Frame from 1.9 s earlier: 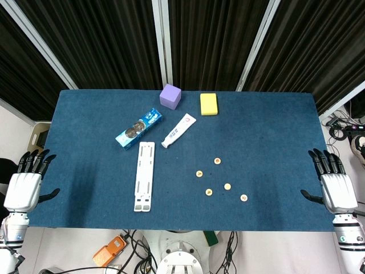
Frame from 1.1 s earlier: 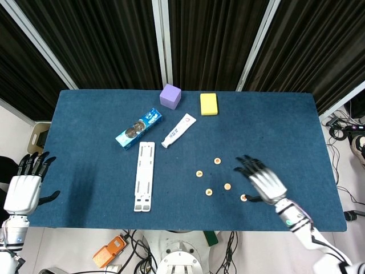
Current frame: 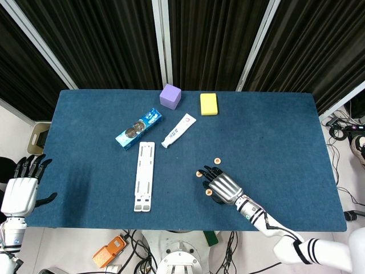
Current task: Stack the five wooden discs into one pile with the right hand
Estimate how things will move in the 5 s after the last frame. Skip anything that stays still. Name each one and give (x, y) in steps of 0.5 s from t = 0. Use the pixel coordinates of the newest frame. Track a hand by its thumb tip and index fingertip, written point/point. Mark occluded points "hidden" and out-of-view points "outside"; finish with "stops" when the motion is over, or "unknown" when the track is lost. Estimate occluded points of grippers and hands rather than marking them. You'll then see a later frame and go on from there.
wooden disc with dark character: (209, 192) (209, 188) (203, 173) (201, 173) stops
wooden disc with red character: (217, 161) (217, 161) hidden hidden hidden (217, 161) (217, 161) (217, 161) (214, 162) (207, 169) (203, 172)
right robot hand: (212, 196)/(205, 188) (211, 192)/(205, 184) (205, 177)/(200, 170) (203, 177)/(198, 170) (202, 177)/(197, 170) (212, 171)/(206, 160) (218, 166)/(214, 157) (220, 166)/(216, 157) (216, 166)/(212, 158) (209, 173)/(205, 165) (205, 176)/(201, 169)

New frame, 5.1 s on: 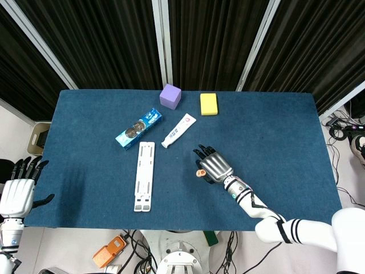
plain wooden disc: hidden hidden hidden (228, 187) (228, 187) (225, 184) (214, 177) (203, 172) stops
right robot hand: (204, 176)/(200, 169) (203, 176)/(199, 168) (204, 176)/(199, 167) (223, 182)/(219, 172) (231, 190)/(226, 181) (228, 188)/(224, 180) (217, 181)/(213, 173) (205, 176)/(201, 169) (205, 176)/(201, 168) (204, 175)/(200, 167) (211, 174)/(207, 166)

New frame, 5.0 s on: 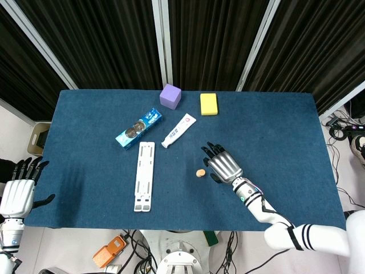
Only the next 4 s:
wooden disc with red character: hidden (244, 197) (244, 197) (244, 197) (239, 194) (217, 175) (202, 171) stops
right robot hand: (211, 174)/(207, 166) (240, 192)/(234, 181) (249, 202)/(243, 192) (246, 203)/(242, 194) (242, 198)/(238, 190) (219, 180)/(215, 171) (204, 176)/(199, 168) (204, 174)/(199, 166) (204, 173)/(199, 164)

